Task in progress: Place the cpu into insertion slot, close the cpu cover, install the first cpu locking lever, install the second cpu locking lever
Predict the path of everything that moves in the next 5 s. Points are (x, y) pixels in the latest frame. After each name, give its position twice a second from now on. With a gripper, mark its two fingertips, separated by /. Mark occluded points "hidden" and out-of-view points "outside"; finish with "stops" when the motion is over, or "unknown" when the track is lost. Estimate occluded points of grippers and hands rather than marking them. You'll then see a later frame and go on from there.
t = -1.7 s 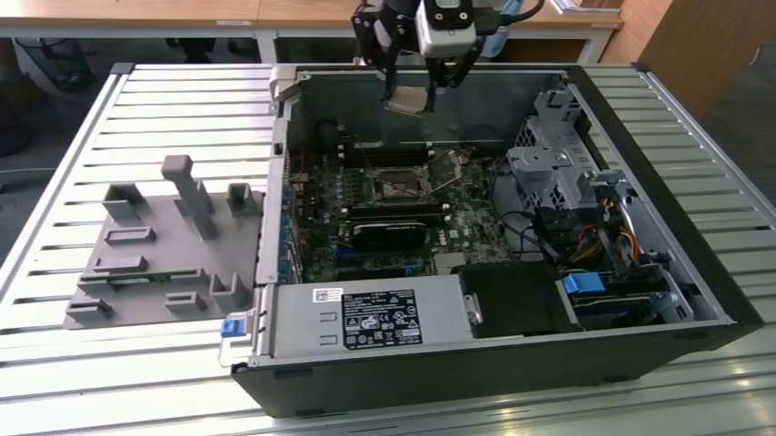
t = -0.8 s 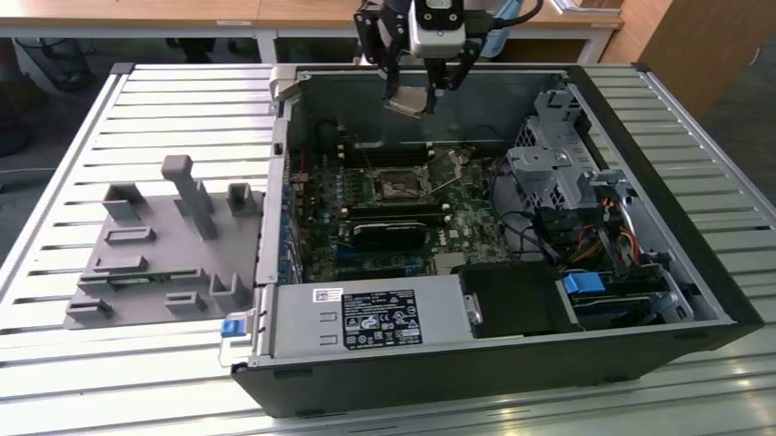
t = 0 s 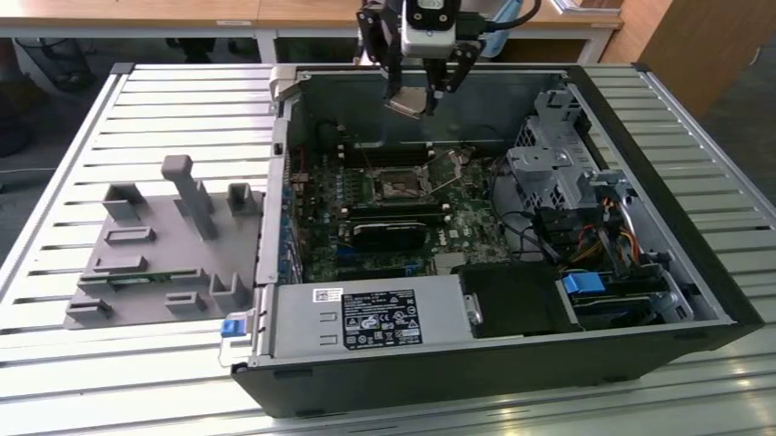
gripper: (429, 113)/(398, 99) (430, 114)/(399, 99) (430, 115)/(401, 99) (430, 117)/(403, 99) (430, 118)/(404, 99) (429, 119)/(406, 100) (429, 121)/(407, 101) (428, 123)/(409, 101) (427, 125)/(411, 103) stops

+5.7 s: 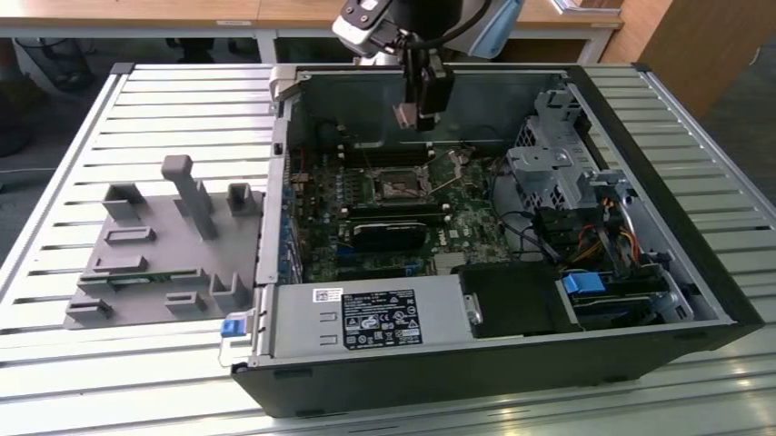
square silver CPU chip: (412, 114) (411, 117) (411, 120) (411, 122) (410, 125) (410, 127) (410, 129) (409, 132) (408, 135) (408, 139) (407, 142)
gripper: (424, 132)/(415, 109) (423, 136)/(414, 113) (422, 138)/(414, 115) (421, 140)/(413, 118) (421, 142)/(413, 120) (420, 145)/(413, 122) (420, 146)/(413, 123) (420, 149)/(412, 126) (419, 152)/(412, 129) (418, 155)/(411, 133) (417, 158)/(410, 136)

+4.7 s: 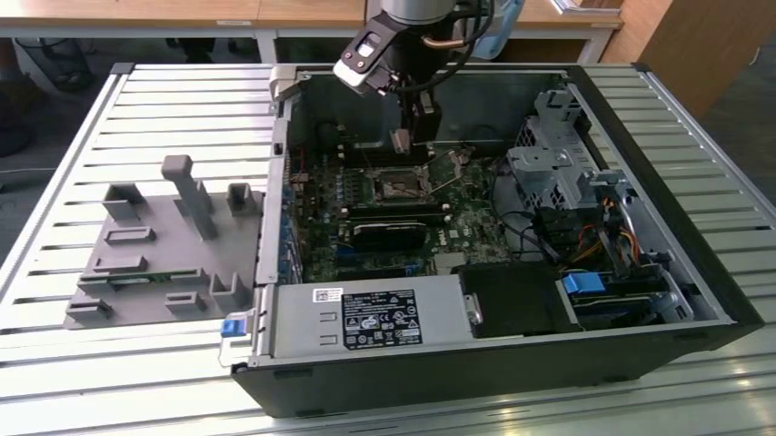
square silver CPU chip: (407, 140) (407, 142) (407, 144) (407, 146) (406, 148) (406, 151) (405, 154) (404, 157) (404, 161) stops
gripper: (417, 157)/(410, 135) (417, 159)/(410, 137) (416, 161)/(410, 139) (415, 163)/(410, 141) (415, 166)/(409, 144) (414, 168)/(408, 146) (413, 171)/(408, 149) (412, 175)/(407, 153) (412, 178)/(407, 156) stops

